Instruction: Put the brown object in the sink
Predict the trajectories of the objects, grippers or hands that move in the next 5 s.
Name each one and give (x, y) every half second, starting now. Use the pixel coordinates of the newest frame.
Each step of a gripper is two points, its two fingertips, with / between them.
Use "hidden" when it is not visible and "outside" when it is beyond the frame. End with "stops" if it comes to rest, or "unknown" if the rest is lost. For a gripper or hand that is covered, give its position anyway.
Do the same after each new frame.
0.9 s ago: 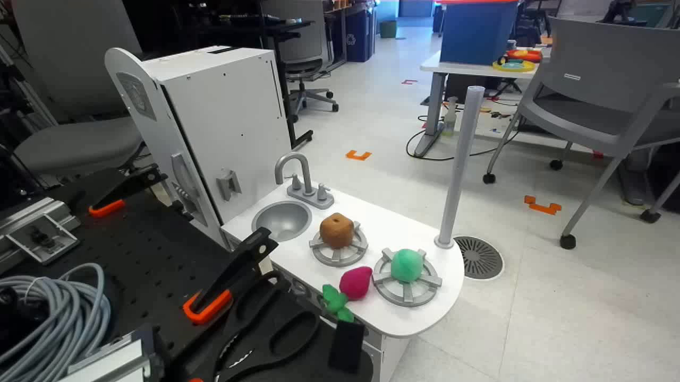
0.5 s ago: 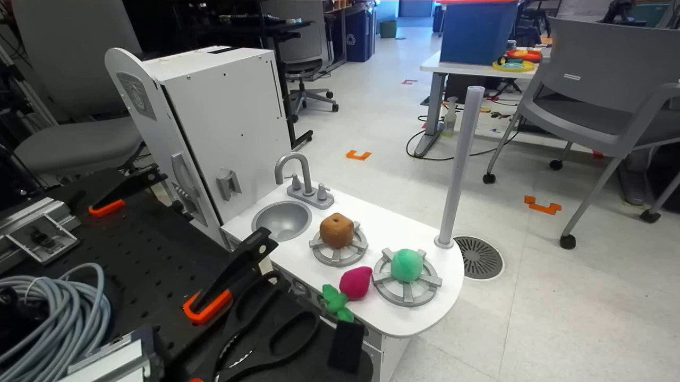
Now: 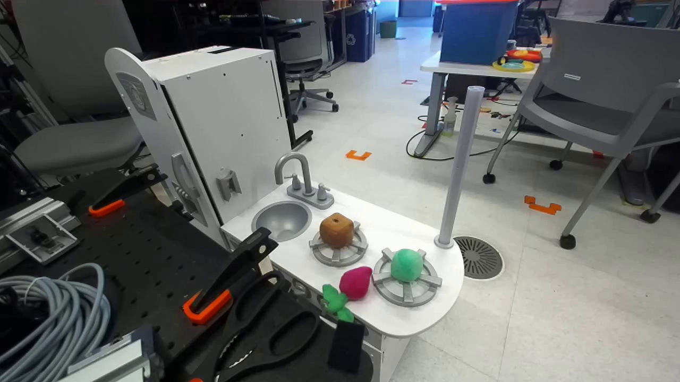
brown plush toy: (337, 230) (337, 230) (337, 230) (337, 230) (337, 230) (336, 231) (338, 231) (336, 229) (312, 222) (292, 217) (292, 215)
gripper: outside (323, 8)/(270, 23) (357, 134)/(312, 129) (354, 182)/(317, 173) (344, 214)/(311, 203) (349, 238)/(317, 225) (346, 244)/(321, 235) (341, 240)/(329, 238) (308, 230)/(299, 230) (291, 223)/(282, 224) (296, 223)/(287, 224)

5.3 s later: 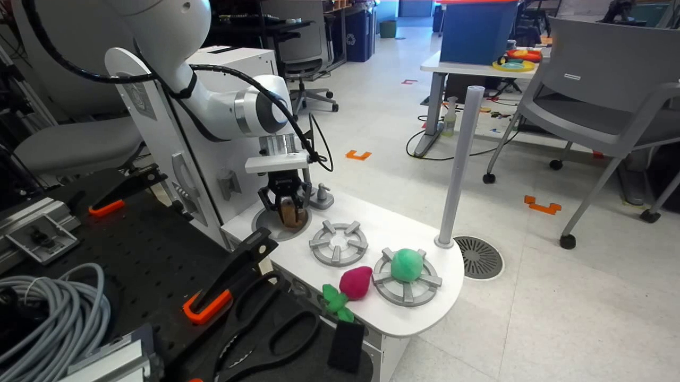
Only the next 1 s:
gripper: (298, 221)/(285, 223) (308, 217)/(278, 221) (311, 216)/(278, 218)

